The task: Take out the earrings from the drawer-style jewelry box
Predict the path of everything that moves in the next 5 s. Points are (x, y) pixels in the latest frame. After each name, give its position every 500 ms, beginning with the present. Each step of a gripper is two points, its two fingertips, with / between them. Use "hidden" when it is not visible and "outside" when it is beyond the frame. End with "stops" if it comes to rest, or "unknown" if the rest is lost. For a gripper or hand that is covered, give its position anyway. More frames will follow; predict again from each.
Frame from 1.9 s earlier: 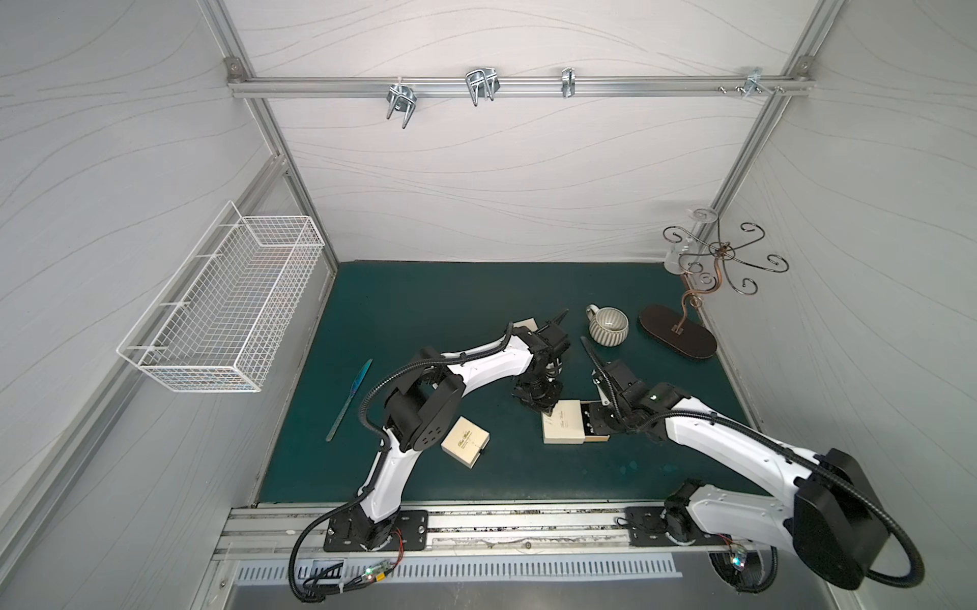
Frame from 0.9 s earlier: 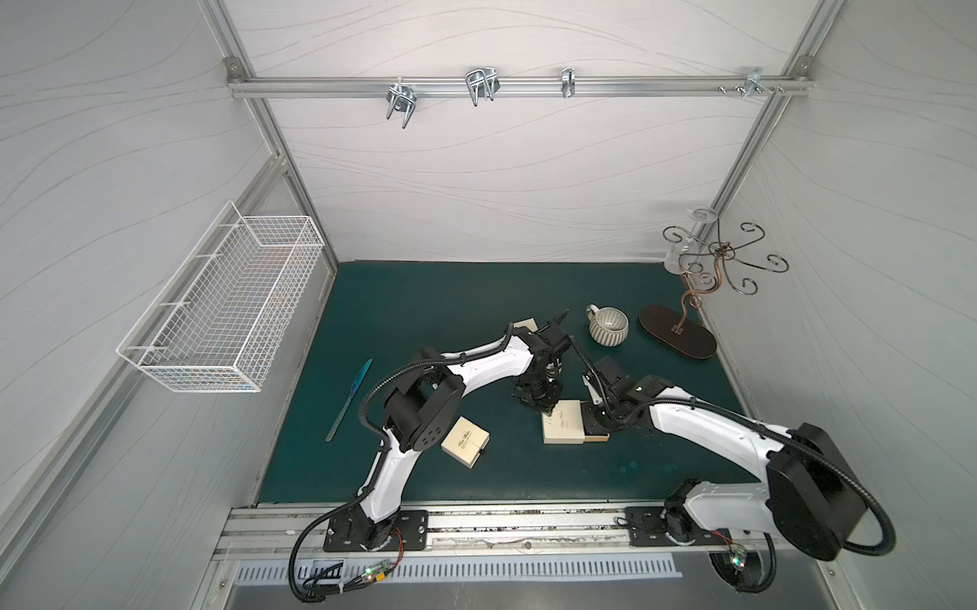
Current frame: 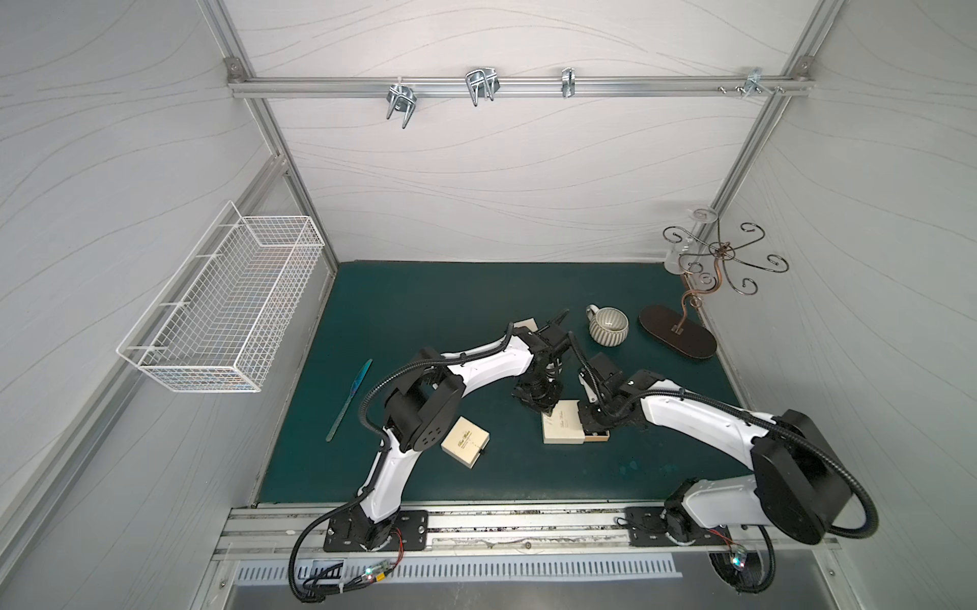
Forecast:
right gripper: (588, 432)/(585, 425) (589, 429)/(586, 423) (589, 429)/(586, 422) (589, 432)/(586, 426) (588, 433)/(585, 427) (588, 431)/(585, 426) (595, 425)/(593, 420) (613, 418)/(612, 411) (619, 417)/(617, 410) (614, 415)/(613, 408) (598, 416)/(596, 409)

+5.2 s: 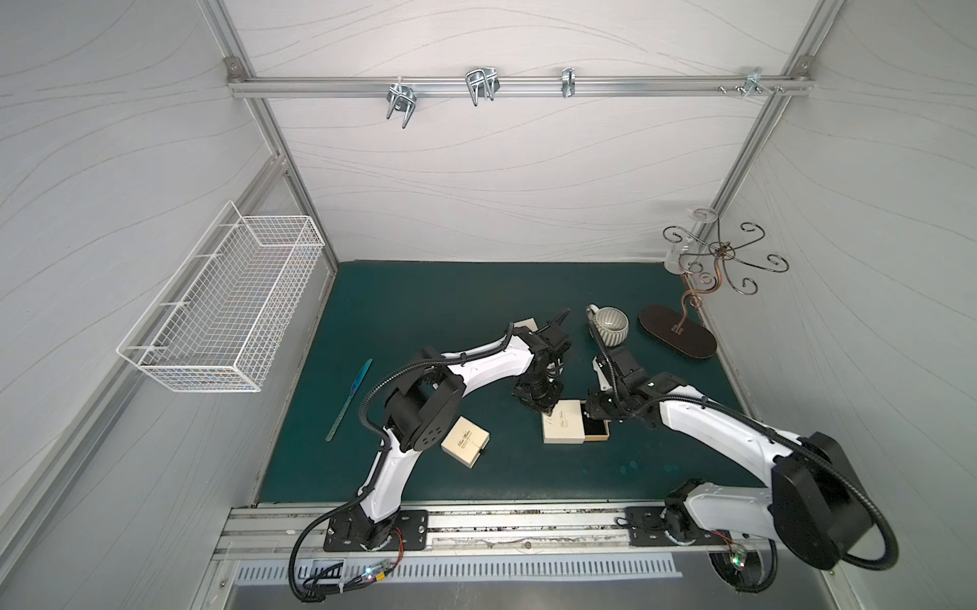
right gripper: (591, 418)/(588, 412) (589, 422)/(586, 416) (588, 421)/(585, 416) (588, 422)/(586, 418) (597, 419)/(596, 414) (609, 419)/(608, 414) (614, 421)/(612, 415) (612, 422)/(609, 416) (610, 422)/(608, 416) (609, 422)/(608, 416) (602, 424)/(601, 418)

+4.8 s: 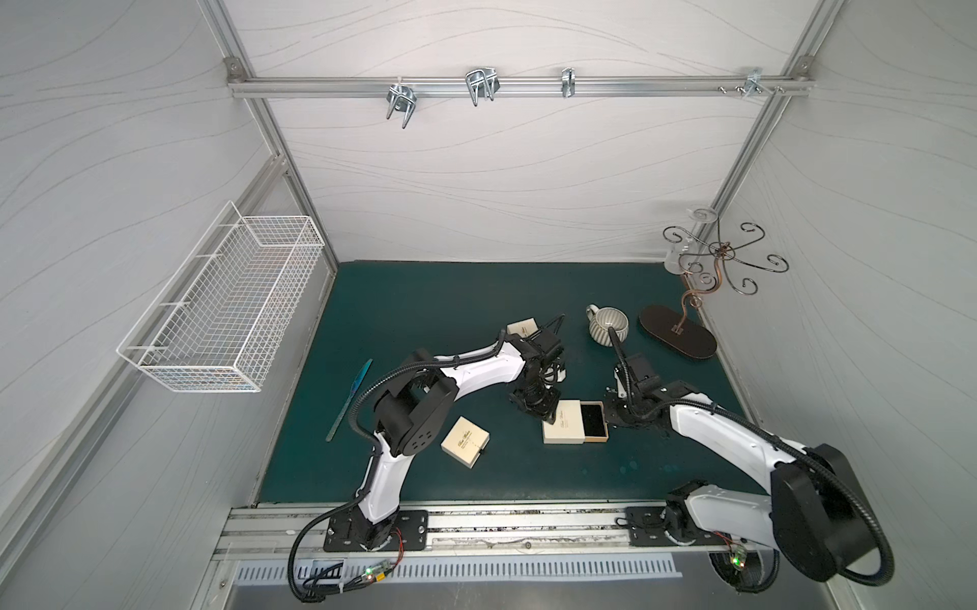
cream jewelry box with tan drawer: (576, 421) (565, 424) (544, 405) (537, 394) (536, 392) (536, 392) (536, 392) (540, 391) (552, 388) (560, 386) (560, 386)
cream jewelry box with black tab: (466, 442) (466, 442) (466, 442) (466, 442) (466, 442) (469, 442) (486, 443) (511, 441) (534, 430) (546, 422) (547, 424)
left gripper: (550, 422)/(554, 418) (545, 427)/(550, 422) (532, 408)/(537, 403) (516, 381)/(522, 376) (475, 424)/(481, 419) (474, 450)/(479, 445) (493, 457)/(497, 451) (516, 454)/(521, 448) (537, 438)/(542, 433) (550, 422)/(554, 418) (552, 419)/(557, 414)
right gripper: (609, 422)/(608, 416) (592, 425)/(591, 419) (566, 401)/(564, 395) (559, 392)/(557, 386) (569, 404)/(566, 398) (569, 414)/(565, 408) (571, 420)/(568, 414) stops

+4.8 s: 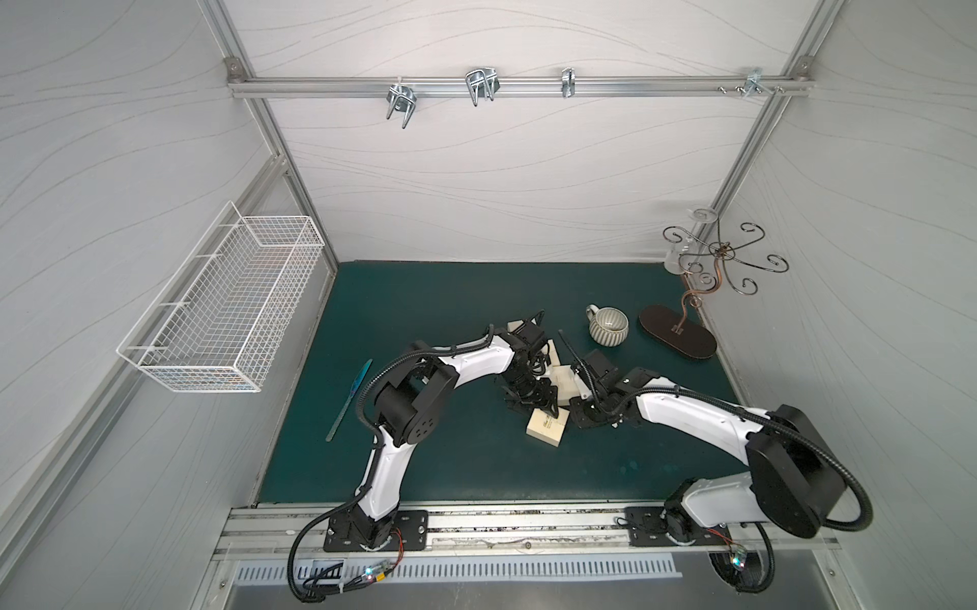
cream jewelry box with black tab: (548, 424) (547, 424) (554, 404) (557, 406) (557, 406) (557, 406) (557, 406) (560, 406) stops
right gripper: (577, 427)/(574, 419) (571, 427)/(569, 419) (576, 401)/(574, 395) (586, 413)/(585, 407) (583, 410)/(582, 404) (582, 410)/(580, 404) (579, 409)/(579, 404) (585, 410)/(585, 406) (591, 412)/(591, 407) stops

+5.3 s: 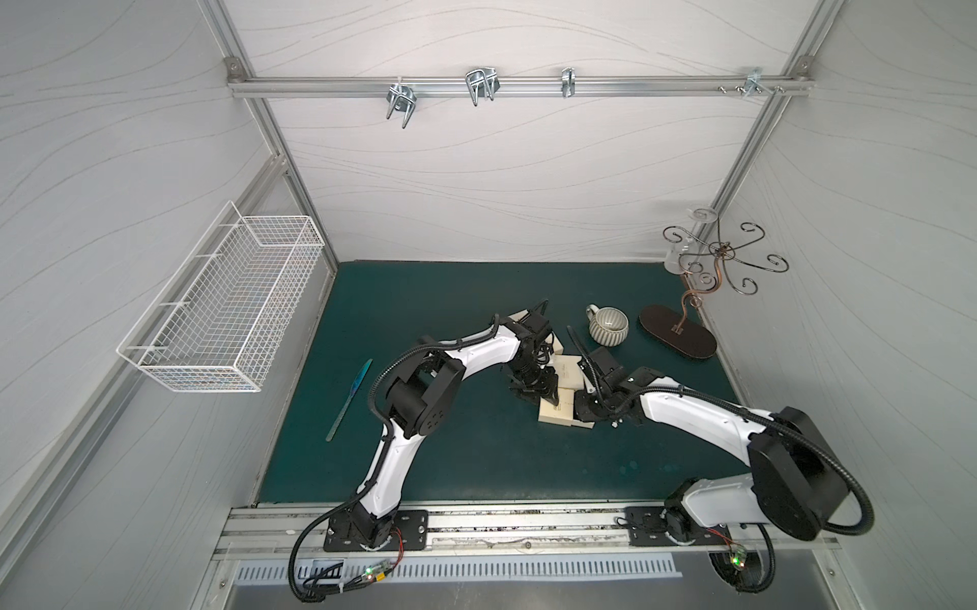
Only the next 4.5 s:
right gripper: (580, 418)/(577, 412) (577, 416)/(574, 410) (576, 416)/(573, 412) (583, 413)/(581, 409) (596, 416)/(594, 411) (603, 416)/(600, 411) (590, 408)/(587, 402) (582, 406)/(579, 400) stops

